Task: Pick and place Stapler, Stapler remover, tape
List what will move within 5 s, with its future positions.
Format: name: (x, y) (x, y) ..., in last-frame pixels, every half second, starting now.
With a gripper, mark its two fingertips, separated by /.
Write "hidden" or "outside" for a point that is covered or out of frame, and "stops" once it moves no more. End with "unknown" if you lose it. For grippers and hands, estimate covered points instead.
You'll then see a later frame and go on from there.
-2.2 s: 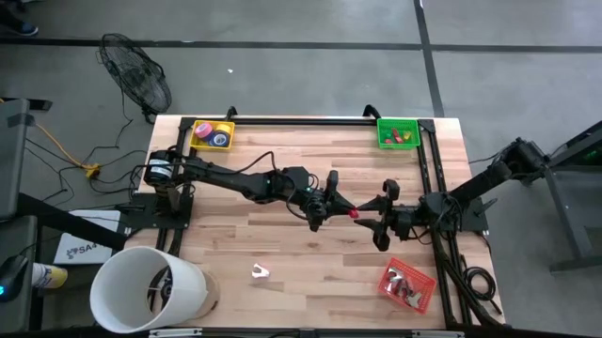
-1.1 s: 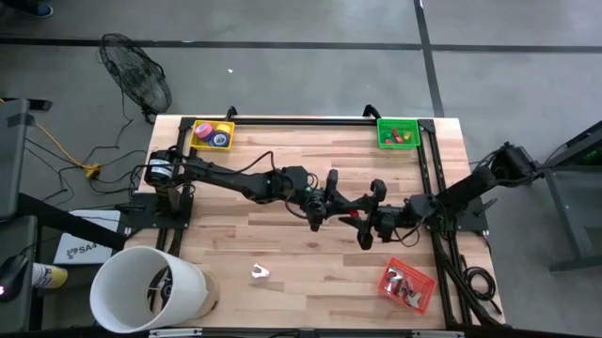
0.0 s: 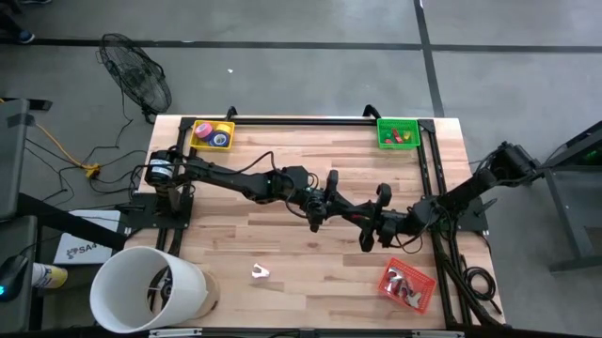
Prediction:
small red stapler: (354, 215) (354, 214) (356, 202) (375, 157) (387, 142) hidden hidden hidden hidden hidden (390, 140)
robot's left gripper: (355, 209)/(354, 212) (356, 205)/(354, 210) (355, 185)/(352, 196) (344, 174)/(341, 186) (332, 181)/(326, 192) (319, 186)/(311, 195) (312, 187)/(305, 196) (306, 186)/(298, 195) (305, 187)/(297, 196) (289, 198)/(281, 208) (277, 231)/(268, 241)
robot's right gripper: (342, 215)/(343, 212) (344, 214)/(345, 211) (347, 200)/(348, 197) (371, 153)/(374, 151) (380, 133)/(383, 132) (383, 127)/(386, 127) (391, 127)/(393, 127) (389, 127)/(394, 126) (386, 125)/(395, 124) (367, 131)/(374, 126) (359, 157)/(364, 150)

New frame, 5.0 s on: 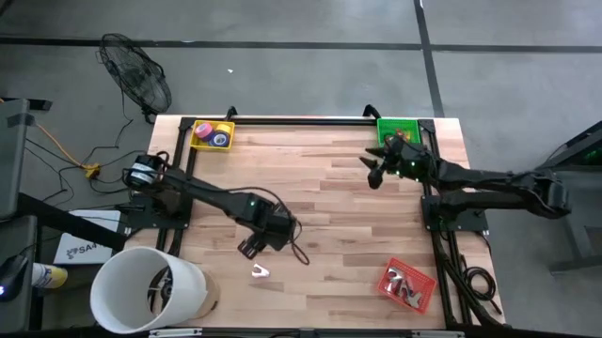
pale pink staple remover: (261, 271) (261, 271) hidden hidden hidden hidden hidden hidden (319, 253) (327, 250) (330, 252)
robot's left gripper: (277, 231)/(268, 241) (272, 250)/(263, 262) (275, 257)/(265, 276) (270, 261)/(260, 282) (264, 257)/(256, 278) (261, 262)/(256, 277) (260, 266)/(258, 270) (280, 262)/(278, 267) (315, 245)/(313, 249) (326, 240)/(324, 245) (330, 235)/(328, 240)
robot's right gripper: (359, 157)/(364, 150) (355, 181)/(359, 172) (355, 196)/(359, 187) (351, 201)/(355, 192) (350, 207)/(353, 198) (351, 212)/(354, 202) (351, 212)/(354, 203) (349, 222)/(350, 212) (342, 240)/(342, 228) (340, 252)/(339, 241) (333, 259)/(331, 248)

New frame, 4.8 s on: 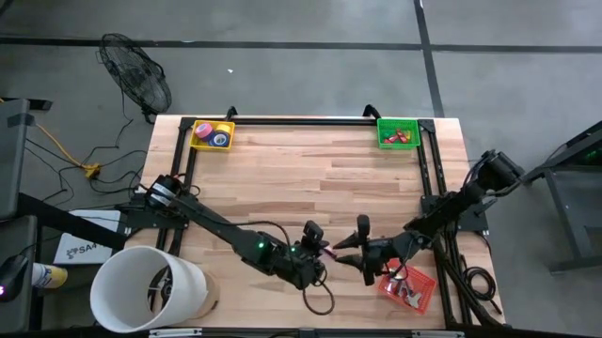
pale pink staple remover: (329, 253) (331, 250) (333, 248) (333, 246) (332, 242) (333, 236) (342, 231) (362, 232) (382, 247) (395, 268) hidden
robot's left gripper: (329, 239)/(327, 243) (330, 235)/(329, 240) (333, 237)/(331, 242) (333, 237)/(331, 243) (332, 235)/(328, 245) (330, 232)/(327, 241) (319, 222)/(316, 231) (292, 206)/(290, 215) (280, 206)/(279, 215) (301, 232)/(298, 241) (311, 229)/(308, 240)
robot's right gripper: (334, 258)/(333, 247) (334, 257)/(333, 246) (334, 252)/(334, 245) (334, 252)/(334, 245) (333, 249)/(333, 243) (333, 248)/(334, 242) (341, 233)/(342, 227) (362, 235)/(362, 230) (378, 249)/(378, 244) (400, 276)/(401, 271) (410, 285)/(412, 280)

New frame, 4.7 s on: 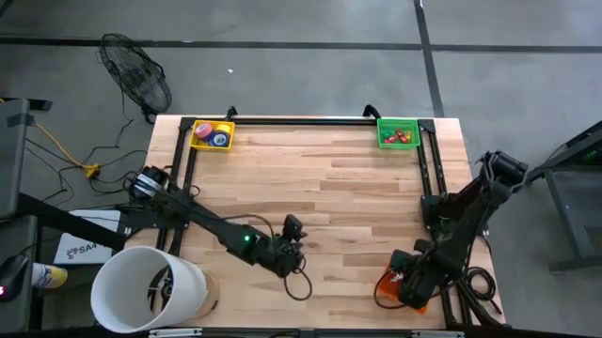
robot's left gripper: (307, 232)/(303, 242) (304, 229)/(301, 240) (279, 219)/(278, 231) (265, 206)/(265, 218) (259, 189)/(262, 201) (267, 195)/(267, 207) (268, 204)/(266, 216) (256, 194)/(255, 206) (257, 196)/(256, 208) (253, 205)/(251, 216) (247, 185)/(248, 197)
robot's right gripper: (408, 280)/(409, 275) (410, 289)/(413, 281) (403, 284)/(405, 275) (398, 254)/(399, 243) (394, 238)/(396, 228) (393, 233)/(394, 224) (374, 267)/(369, 255) (383, 217)/(380, 207) (381, 201)/(381, 192) stops

